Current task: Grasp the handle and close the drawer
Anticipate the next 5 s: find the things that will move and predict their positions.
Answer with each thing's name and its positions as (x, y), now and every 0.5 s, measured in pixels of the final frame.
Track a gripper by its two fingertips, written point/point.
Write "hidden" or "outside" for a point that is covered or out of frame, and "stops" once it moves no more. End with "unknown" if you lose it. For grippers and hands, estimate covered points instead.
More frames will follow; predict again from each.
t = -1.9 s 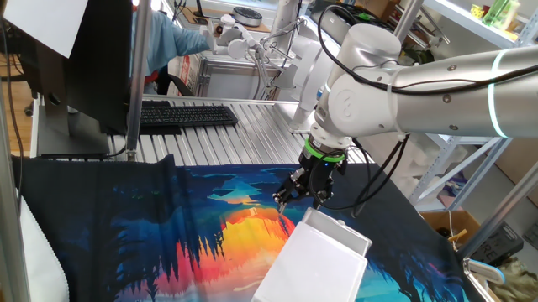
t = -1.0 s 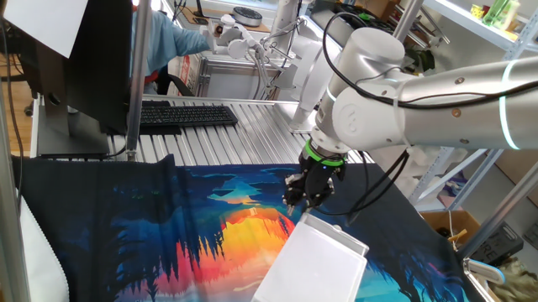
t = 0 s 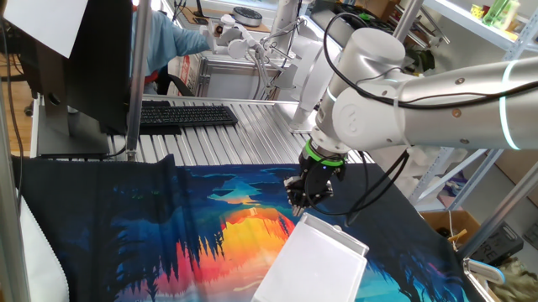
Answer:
gripper: (294, 213)/(294, 213) (294, 213)/(294, 213) (294, 213)/(294, 213) (294, 208)/(294, 208) (295, 197)/(295, 197) (306, 196)/(306, 196) (314, 200)/(314, 200) (319, 202)/(319, 202) stops

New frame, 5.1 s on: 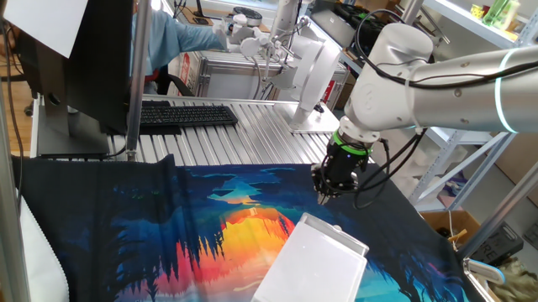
gripper: (319, 202)/(319, 202) (319, 203)/(319, 203) (319, 202)/(319, 202) (319, 202)/(319, 202) (319, 203)/(319, 203) (320, 202)/(320, 202) (327, 203)/(327, 203) (334, 211)/(334, 211) (335, 217)/(335, 217) (333, 220)/(338, 222) (334, 222)/(341, 224)

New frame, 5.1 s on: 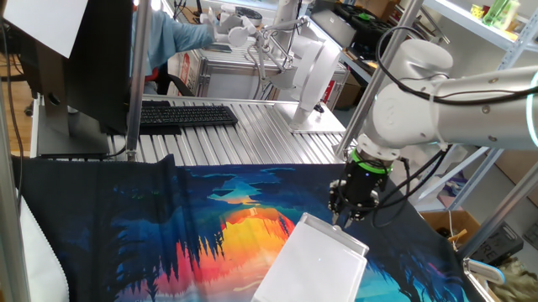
gripper: (333, 223)/(341, 225) (332, 224)/(343, 228) (329, 226)/(344, 231) (329, 227)/(343, 232) (328, 228)/(342, 234) (328, 230)/(343, 236) (331, 231)/(339, 235) stops

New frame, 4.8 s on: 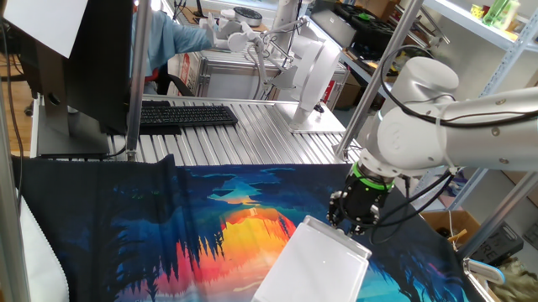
white plastic drawer: (321, 262) (320, 265) (319, 268) (319, 270) stops
gripper: (331, 234)/(340, 238) (331, 237)/(340, 241) (330, 239)/(339, 244) (330, 242)/(339, 246) (329, 244)/(339, 248) (329, 247)/(338, 251) (328, 249)/(338, 253) (327, 249)/(336, 253) (327, 249)/(336, 253) (326, 247)/(335, 252) (322, 243)/(336, 250)

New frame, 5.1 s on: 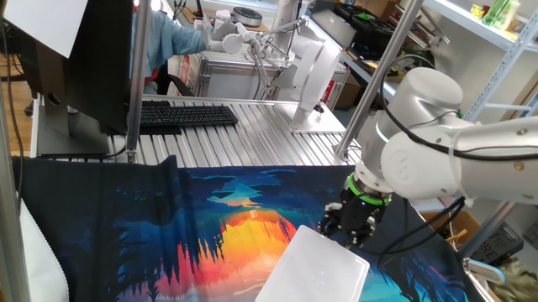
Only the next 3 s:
gripper: (322, 244)/(336, 250) (321, 240)/(336, 246) (321, 233)/(336, 237) (321, 226)/(335, 228) (322, 224)/(330, 224) stops

